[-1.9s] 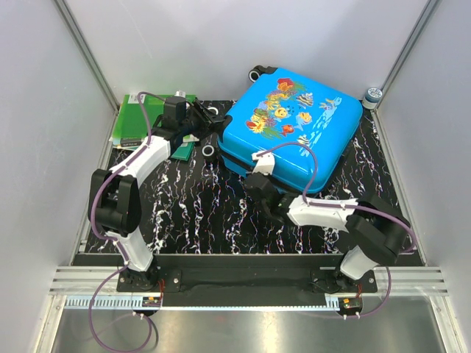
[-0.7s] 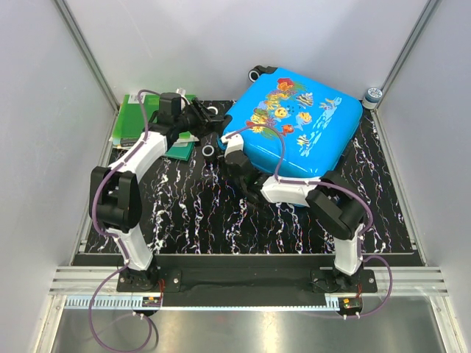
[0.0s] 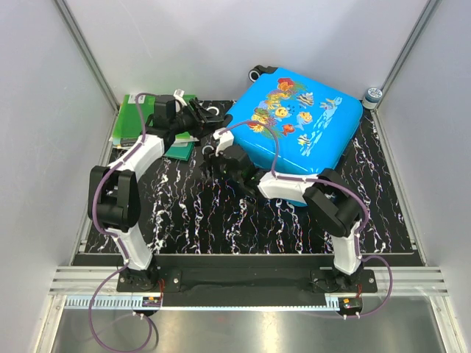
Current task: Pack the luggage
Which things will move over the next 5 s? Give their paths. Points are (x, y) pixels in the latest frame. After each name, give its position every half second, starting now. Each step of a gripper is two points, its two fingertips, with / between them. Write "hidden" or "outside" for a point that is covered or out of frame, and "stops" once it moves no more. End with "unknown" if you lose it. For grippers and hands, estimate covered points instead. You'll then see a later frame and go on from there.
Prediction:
left gripper: (219, 129)/(224, 118) (219, 129)/(224, 120) (219, 130)/(223, 121) (218, 131)/(222, 122) (213, 136)/(218, 127) (208, 141)/(214, 131) (209, 122)/(202, 103) (217, 117)/(203, 90) (221, 130)/(215, 107) (219, 141)/(221, 126) (221, 159)/(227, 145)
right gripper: (205, 174)/(205, 156) (225, 171)/(232, 146) (296, 173)/(295, 153) (356, 174)/(348, 158) (354, 175)/(347, 159) (352, 175)/(347, 159) (351, 182)/(344, 167) (353, 185)/(344, 170) (357, 176)/(348, 161) (362, 162)/(352, 149) (365, 150)/(357, 135)

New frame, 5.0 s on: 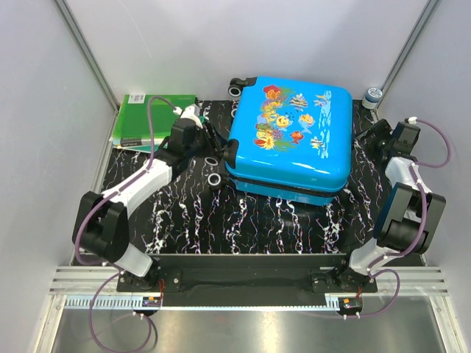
blue suitcase with fish print: (288, 140) (296, 148) stops
left gripper: (220, 156)/(226, 143) (233, 188)/(241, 174) (233, 198)/(243, 184) (235, 205)/(246, 190) (240, 204)/(250, 190) (245, 205)/(253, 190) (246, 205)/(254, 190) stops
right gripper: (364, 151)/(357, 136) (367, 142)/(361, 129) (370, 142)/(361, 128) (362, 150)/(349, 133) (352, 160)/(338, 145) (344, 173)/(330, 158) (326, 196)/(309, 181) (294, 213)/(283, 204) (274, 221)/(269, 215) (271, 220)/(271, 212) (269, 219)/(272, 210)

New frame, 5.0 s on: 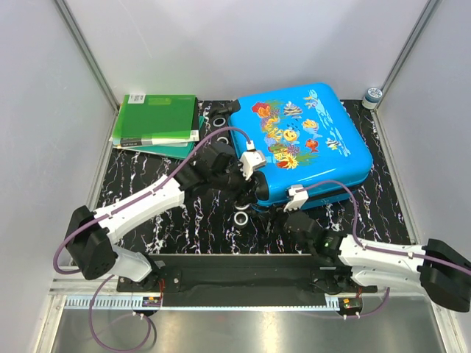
left gripper: (244, 203)/(256, 192) (244, 203)/(256, 192) (244, 203)/(256, 192) (242, 203)/(254, 193) (239, 203)/(252, 193) (238, 203)/(251, 194) (245, 204)/(259, 195) (261, 204)/(276, 196) (249, 185)/(263, 177) (232, 181)/(240, 171) (223, 192)/(229, 183)
right gripper: (269, 219)/(272, 210) (271, 215)/(274, 210) (266, 216)/(269, 212) (255, 219)/(259, 215) (242, 226)/(247, 219) (248, 244)/(247, 230) (269, 252)/(263, 232) (276, 246)/(277, 225) (277, 239)/(282, 220) (274, 231)/(280, 215) (266, 223)/(276, 206)

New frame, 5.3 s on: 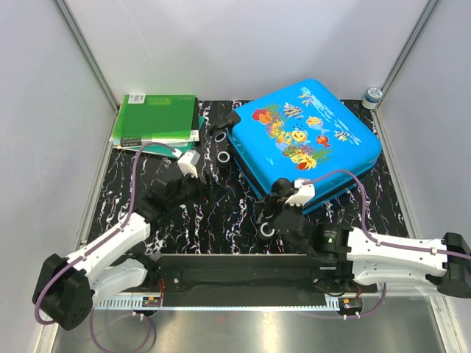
left gripper: (219, 199)/(226, 190) (231, 222)/(242, 210) (250, 238)/(260, 226) (265, 241)/(270, 230) (269, 236)/(269, 226) (269, 229)/(266, 219) (270, 228)/(268, 218) (271, 226)/(268, 217) (268, 223)/(265, 214) (263, 217)/(260, 209) (248, 203)/(244, 196)
right gripper: (260, 220)/(273, 201) (260, 215)/(271, 196) (262, 212)/(271, 194) (264, 212)/(273, 193) (264, 212)/(274, 193) (264, 212)/(274, 193) (267, 214)/(277, 195) (269, 214)/(279, 195) (270, 215)/(281, 196) (271, 216)/(283, 196) (274, 218)/(286, 198)

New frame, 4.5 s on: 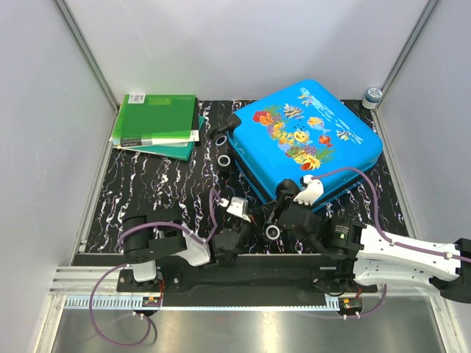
blue suitcase with fish print: (303, 147) (304, 148) (304, 149) (306, 151) (308, 152) (308, 152) (304, 152) (295, 155) (286, 158) (288, 159) (290, 160)
left gripper: (263, 218)/(261, 210) (248, 203)/(244, 196) (232, 189)/(228, 183) (219, 175)/(224, 163) (223, 161)/(234, 145) (227, 164)/(235, 148) (226, 167)/(232, 152) (220, 177)/(225, 161) (215, 186)/(217, 169) (218, 187)/(221, 170) (220, 187)/(223, 170)
right gripper: (271, 216)/(283, 196) (273, 218)/(286, 198) (276, 219)/(289, 199) (284, 222)/(299, 203) (295, 224)/(310, 205) (295, 223)/(310, 205) (292, 223)/(305, 203) (290, 225)/(297, 203) (286, 231)/(285, 209) (260, 234)/(248, 213) (244, 241)/(239, 214)

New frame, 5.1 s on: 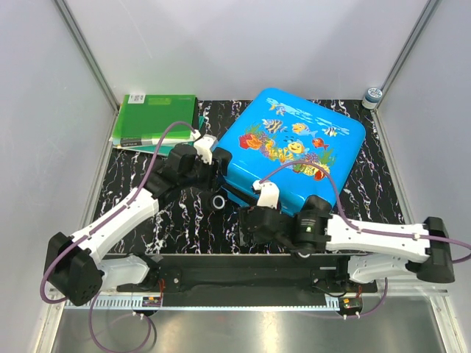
right gripper: (242, 242)/(240, 214) (244, 233)/(245, 216) (244, 226)/(248, 218) (243, 226)/(247, 219) (243, 227)/(247, 220) (241, 228)/(244, 221) (235, 226)/(239, 219) (230, 216)/(234, 209) (228, 211)/(233, 203) (230, 207)/(234, 199) (231, 204)/(235, 197)

